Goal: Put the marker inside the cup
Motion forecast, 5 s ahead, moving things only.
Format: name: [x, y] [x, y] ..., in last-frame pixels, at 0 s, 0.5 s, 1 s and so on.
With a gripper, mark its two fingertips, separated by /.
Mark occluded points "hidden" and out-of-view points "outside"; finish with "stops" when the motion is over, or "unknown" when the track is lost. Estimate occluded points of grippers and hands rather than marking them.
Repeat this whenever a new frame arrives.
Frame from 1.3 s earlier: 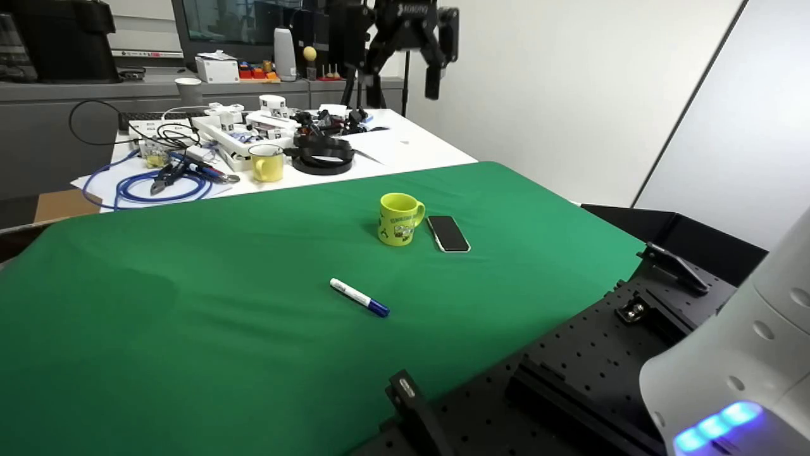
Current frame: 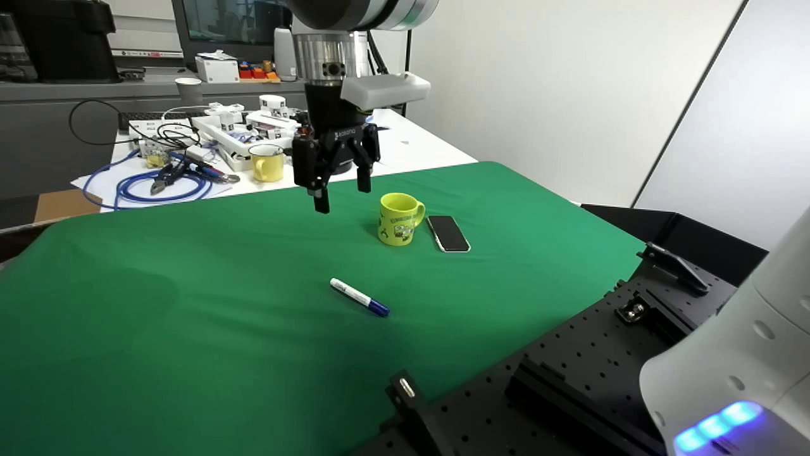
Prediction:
white marker with blue cap: [359, 298] [359, 298] [359, 298] [359, 298] [359, 298] [359, 298] [359, 298] [359, 299] [357, 302] [359, 289] [370, 247]
black two-finger gripper: [323, 212]/[364, 191] [333, 234]/[367, 210] [334, 255]/[364, 229] [327, 267]/[358, 240] [319, 279]/[352, 251] [316, 290]/[350, 262] [313, 299]/[349, 272] [317, 302]/[344, 283] [327, 300]/[337, 291] [334, 282]/[340, 277] [347, 239]/[353, 234]

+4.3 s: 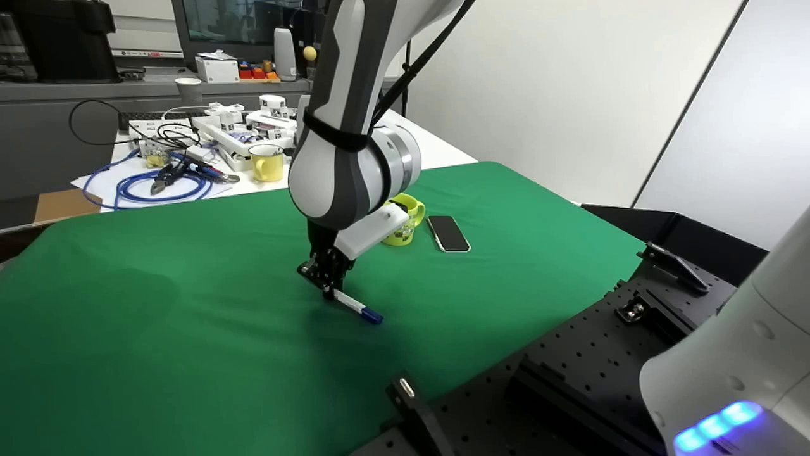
white marker with blue cap: [354, 305] [364, 271] [377, 219] [390, 169] [398, 163] [398, 162] [394, 158] [386, 158] [373, 165] [376, 176] [381, 174]
black two-finger gripper: [329, 299]/[335, 293] [340, 263]/[346, 258] [356, 210]/[362, 205] [371, 158]/[378, 153] [379, 151]/[385, 146] [380, 150]/[386, 145] [377, 146]/[384, 141] [371, 145]/[379, 140] [359, 152]/[367, 147] [363, 163]/[370, 158] [367, 162]/[374, 157]

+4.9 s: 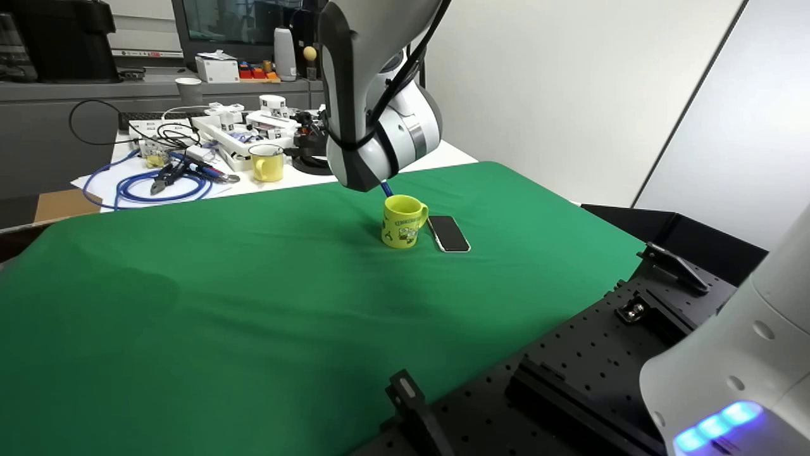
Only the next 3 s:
white marker with blue cap: [378, 176] [386, 170] [390, 171] [387, 179] [387, 189] [393, 197] [396, 213]
black two-finger gripper: [364, 163]/[372, 158] [372, 157]/[380, 152] [376, 158]/[383, 153] [373, 167]/[381, 162] [373, 176]/[380, 171] [377, 184]/[386, 178] [367, 184]/[405, 163]

